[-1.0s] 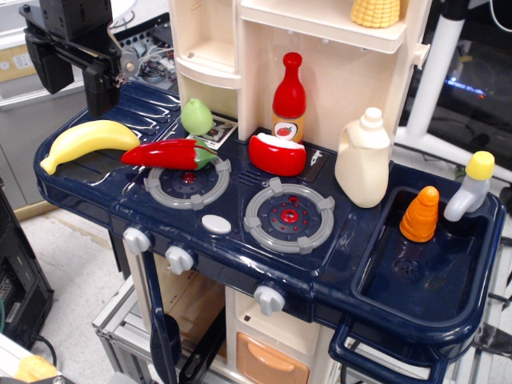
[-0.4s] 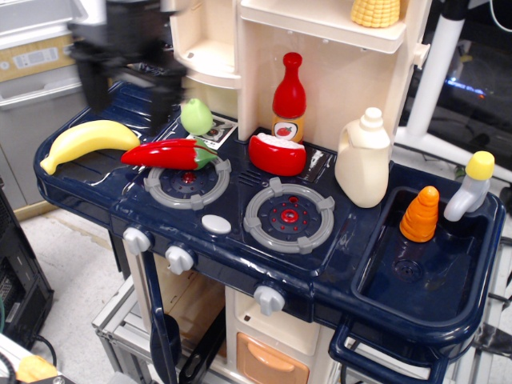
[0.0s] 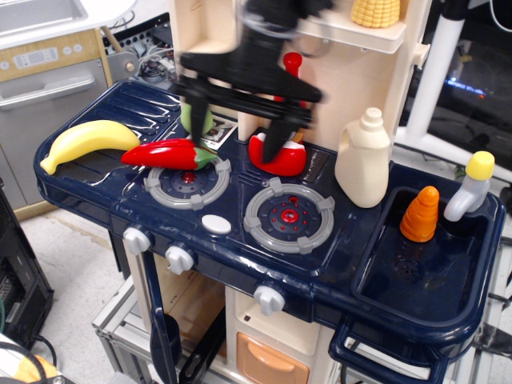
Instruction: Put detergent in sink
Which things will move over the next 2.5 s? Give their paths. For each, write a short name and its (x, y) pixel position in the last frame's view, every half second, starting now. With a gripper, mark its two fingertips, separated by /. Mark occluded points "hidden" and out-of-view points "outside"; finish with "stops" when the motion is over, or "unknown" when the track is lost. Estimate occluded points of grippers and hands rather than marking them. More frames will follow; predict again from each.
black robot gripper: (196, 142)/(269, 161) (337, 136)/(402, 143) (388, 146)/(447, 147) (362, 155)/(415, 153) (350, 157)/(398, 153) (340, 159)/(384, 152)

